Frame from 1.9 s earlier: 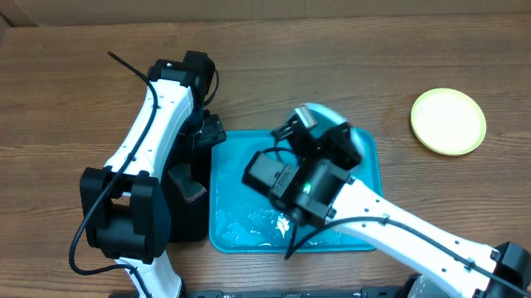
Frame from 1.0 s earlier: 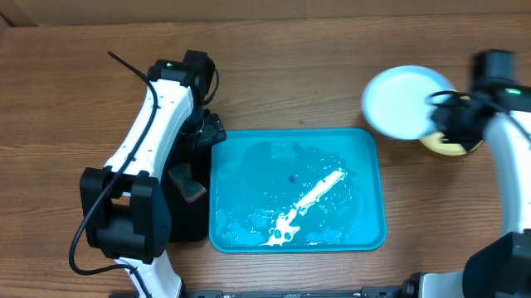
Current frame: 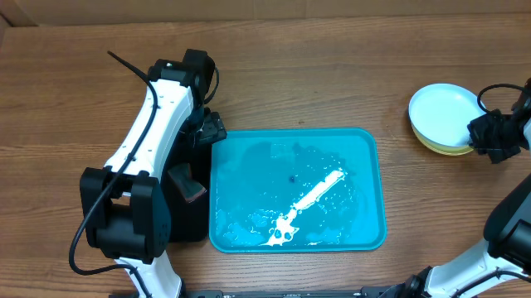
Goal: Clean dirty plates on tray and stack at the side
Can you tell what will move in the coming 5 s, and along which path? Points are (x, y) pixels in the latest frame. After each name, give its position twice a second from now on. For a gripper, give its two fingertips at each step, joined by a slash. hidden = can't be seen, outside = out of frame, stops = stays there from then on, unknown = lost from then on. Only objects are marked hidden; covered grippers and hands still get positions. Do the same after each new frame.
robot's left gripper: (171, 152)/(211, 139) (171, 153)/(211, 140) (171, 153)/(211, 140) (167, 137)/(209, 126) (123, 109)/(180, 93) (54, 213)/(126, 197) (42, 241)/(113, 223) (38, 242)/(109, 222) (9, 248)/(84, 219) stops
robot's right gripper: (470, 144)/(470, 144) (469, 153)/(469, 153) (468, 139)/(480, 159) (482, 92)/(503, 112) (438, 71)/(487, 83) (441, 80)/(506, 79) (439, 84)/(504, 82) (438, 84)/(503, 82) (439, 82)/(504, 80) (435, 81)/(499, 79) (421, 101)/(480, 98)

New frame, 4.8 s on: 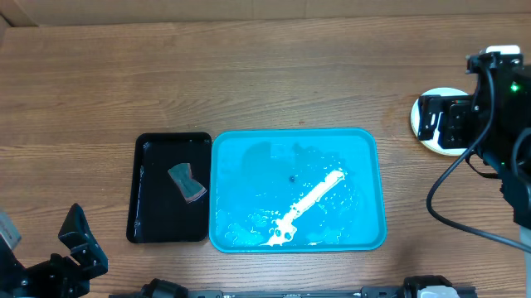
robot's left gripper: (7, 248)/(83, 219) (7, 248)/(83, 219) (8, 248)/(83, 219) (8, 248)/(83, 219) (8, 248)/(83, 219) (8, 248)/(83, 219) (8, 248)/(83, 219) (8, 248)/(83, 219) (8, 248)/(83, 219) (12, 247)/(87, 219) (22, 183)/(86, 149)
robot's right gripper: (421, 104)/(480, 100) (420, 90)/(479, 86) (438, 108)/(507, 98) (391, 156)/(447, 137) (377, 167)/(426, 148) (373, 173)/(419, 156) (373, 174)/(414, 164) stops

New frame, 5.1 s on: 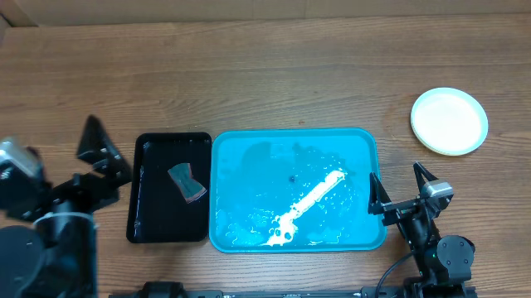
robot's left gripper: (38, 154)/(97, 126) (103, 160)/(152, 154) (119, 169)/(163, 165) (132, 173)/(172, 166) (139, 181)/(177, 172) stops

